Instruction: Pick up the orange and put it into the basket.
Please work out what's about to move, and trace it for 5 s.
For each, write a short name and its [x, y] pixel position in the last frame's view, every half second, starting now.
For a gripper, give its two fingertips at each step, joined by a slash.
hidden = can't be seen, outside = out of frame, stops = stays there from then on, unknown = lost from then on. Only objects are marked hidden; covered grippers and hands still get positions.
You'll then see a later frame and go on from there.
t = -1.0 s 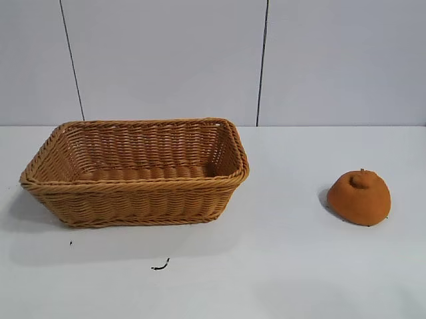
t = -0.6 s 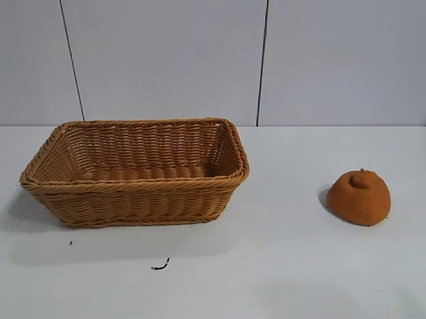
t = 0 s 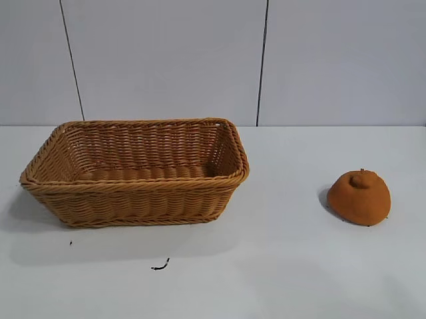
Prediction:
plush orange: [359, 197] [359, 197] [359, 197] [359, 197] [357, 163] [353, 100] [309, 67] [200, 91] [160, 156] [166, 180] [166, 180]
black robot gripper: outside outside [368, 101]/[425, 104] [348, 169]/[404, 174] [342, 165]/[387, 168] [349, 106]/[373, 101] [310, 73]/[324, 66] [201, 101]/[216, 93] [162, 165]/[174, 158] [138, 164]/[198, 156] [174, 100]/[234, 94]

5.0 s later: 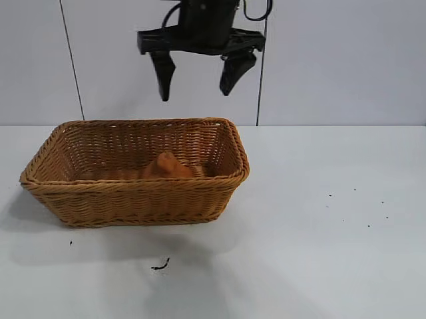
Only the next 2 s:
black robot gripper: [165, 101]/[225, 95] [276, 85]/[332, 83] [339, 82]/[397, 83] outside outside

